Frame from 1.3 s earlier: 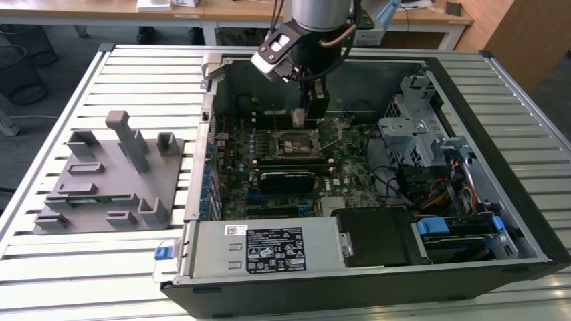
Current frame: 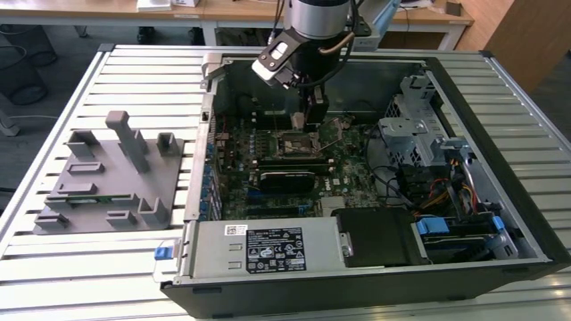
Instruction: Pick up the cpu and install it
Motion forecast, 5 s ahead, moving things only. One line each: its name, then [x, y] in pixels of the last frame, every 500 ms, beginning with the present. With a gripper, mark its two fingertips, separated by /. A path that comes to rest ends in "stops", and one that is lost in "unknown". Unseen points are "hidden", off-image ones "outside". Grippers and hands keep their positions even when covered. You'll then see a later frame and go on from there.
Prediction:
square silver CPU: [303, 120] [303, 121] [302, 122] [301, 122] [301, 123] [300, 124] [299, 126] [299, 128] [298, 130] stops
gripper: [307, 136]/[304, 119] [305, 136]/[301, 120] [305, 137]/[301, 120] [304, 138]/[301, 121] [304, 139]/[301, 122] [304, 140]/[300, 124] [303, 141]/[300, 124] [302, 142]/[299, 126] [301, 144]/[298, 128] stops

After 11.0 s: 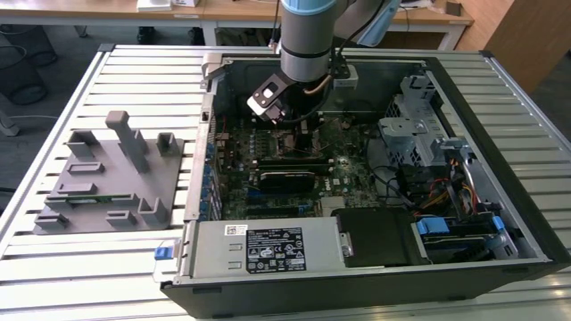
gripper: [297, 157]/[295, 141] [297, 157]/[295, 141] [298, 157]/[295, 141] [298, 158]/[295, 140] [298, 157]/[295, 139] [298, 155]/[296, 137] [298, 152]/[296, 139] [297, 148]/[297, 142] stops

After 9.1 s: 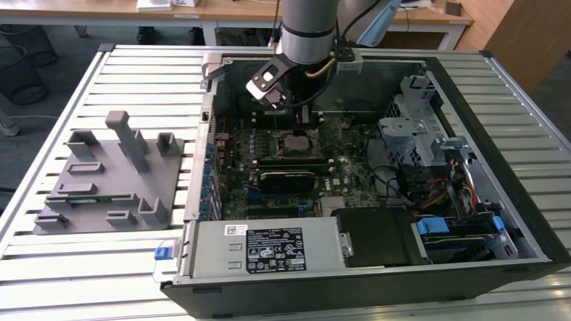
gripper: [298, 139]/[298, 139] [298, 138]/[298, 138] [298, 136]/[298, 136] [298, 135]/[298, 135] [298, 133]/[298, 132] [299, 129]/[299, 129] [299, 126]/[299, 126] [299, 125]/[299, 124] [306, 125]/[306, 124] [308, 125]/[308, 124] [311, 125]/[311, 124]

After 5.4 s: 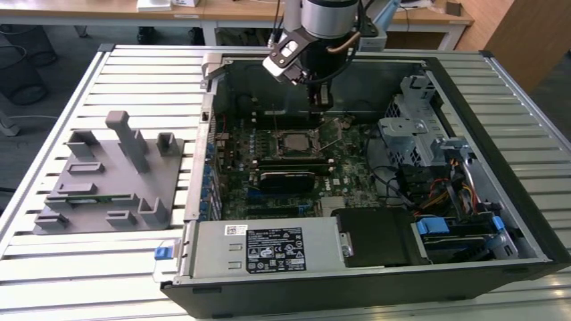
gripper: [312, 125]/[312, 124] [315, 125]/[315, 124] [320, 125]/[320, 124] [327, 124]/[327, 124] [333, 124]/[333, 124] [339, 124]/[339, 124] [345, 124]/[345, 124] [351, 124]/[351, 124] [354, 124]/[354, 124] [354, 126]/[354, 125] [352, 129]/[352, 128]

